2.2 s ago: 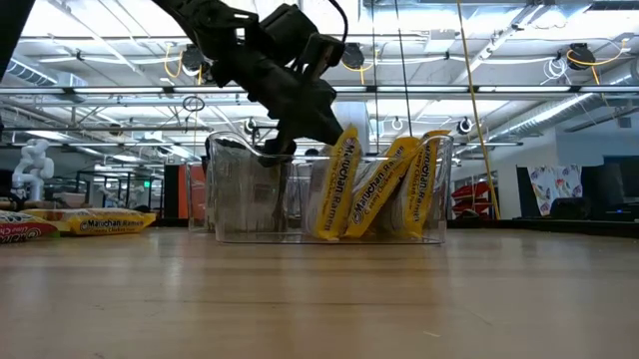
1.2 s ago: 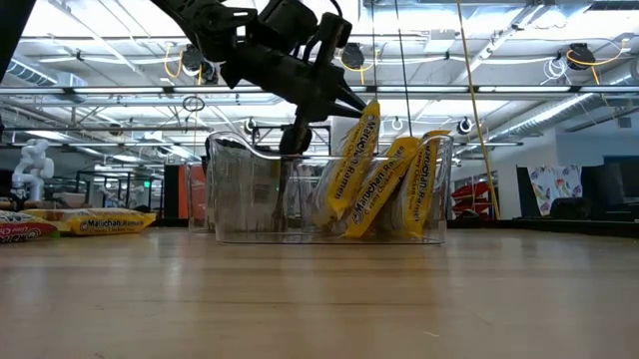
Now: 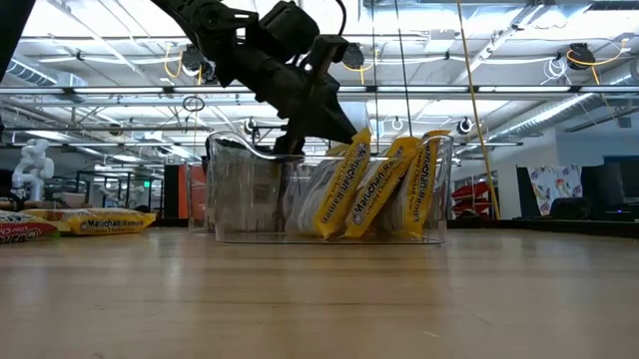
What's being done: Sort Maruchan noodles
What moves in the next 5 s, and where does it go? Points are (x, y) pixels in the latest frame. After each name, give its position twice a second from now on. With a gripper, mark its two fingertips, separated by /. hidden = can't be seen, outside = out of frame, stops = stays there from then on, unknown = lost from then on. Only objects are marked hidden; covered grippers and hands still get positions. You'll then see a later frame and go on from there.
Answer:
robot's left gripper: (356, 141)/(358, 138) (356, 141)/(358, 138) (357, 139)/(362, 129) (343, 62)/(344, 50) (245, 38)/(247, 27) (161, 22)/(163, 12) (109, 26)/(110, 16) (82, 27)/(82, 17) (66, 29)/(64, 19) (61, 32)/(58, 22) (54, 36)/(51, 26)

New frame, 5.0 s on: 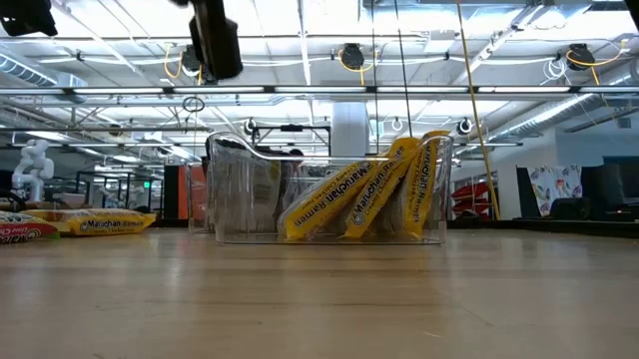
robot's right gripper: outside outside outside outside outside outside outside outside outside/(2, 197) outside outside

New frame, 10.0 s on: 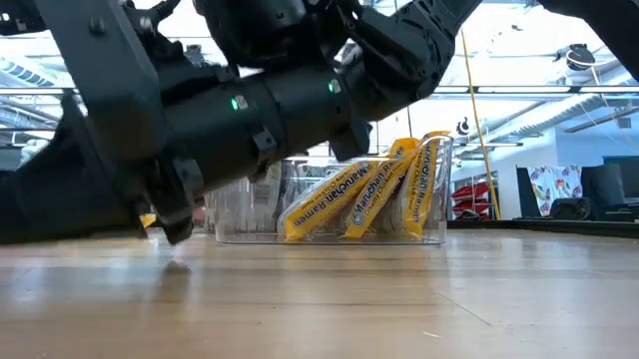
green and pink Maruchan shrimp ramen packet: hidden hidden (0, 84) (36, 119) (99, 127) (177, 98) (218, 75) (261, 65) (296, 82) (321, 98) (337, 113)
robot's left gripper: (45, 30)/(43, 19) (46, 30)/(43, 19) (46, 30)/(43, 19) (46, 30)/(43, 19) (47, 30)/(44, 19) (49, 31)/(46, 21) (49, 31)/(46, 21) (49, 31)/(46, 21) (49, 31)/(46, 21) (49, 32)/(47, 21) (54, 36)/(53, 26)
robot's right gripper: outside outside (7, 52)/(7, 52) outside outside outside outside outside (291, 23)/(291, 23) (313, 46)/(313, 46) (331, 71)/(331, 71)

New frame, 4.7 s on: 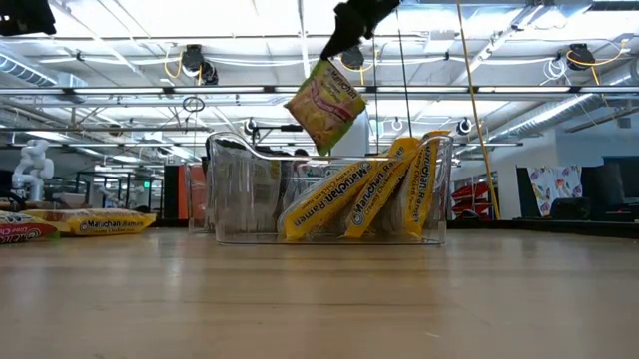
green and pink Maruchan shrimp ramen packet: (326, 106) (344, 119) (337, 146) (329, 161) (321, 176) (320, 182) (321, 186) stops
robot's left gripper: (52, 34)/(51, 24) (55, 36)/(55, 27) (59, 40)/(60, 31) stops
robot's right gripper: (320, 59)/(320, 59) (336, 76)/(336, 76) (330, 105)/(330, 105) (316, 136)/(316, 136) (314, 147)/(314, 147) (322, 150)/(322, 150) (326, 151)/(326, 151) (325, 151)/(325, 151) (330, 164)/(330, 164) (328, 173)/(328, 173) (336, 159)/(336, 159)

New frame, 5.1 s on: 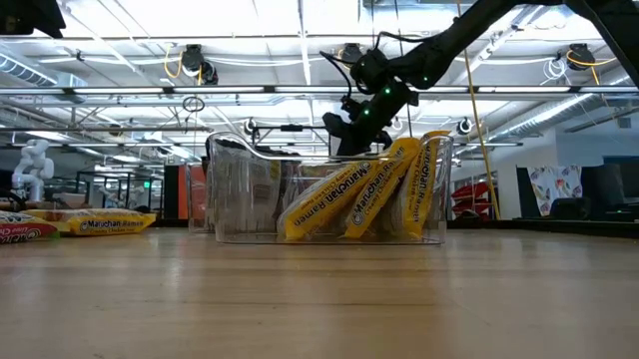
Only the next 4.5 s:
robot's left gripper: (60, 39)/(63, 30) (60, 39)/(63, 30) (60, 39)/(63, 30) (60, 39)/(63, 30) (57, 37)/(60, 28) outside outside outside outside outside
robot's right gripper: (336, 160)/(336, 160) (344, 175)/(344, 175) (339, 169)/(339, 169) (333, 168)/(337, 168) (310, 119)/(315, 123) (313, 8)/(315, 16) outside outside stops

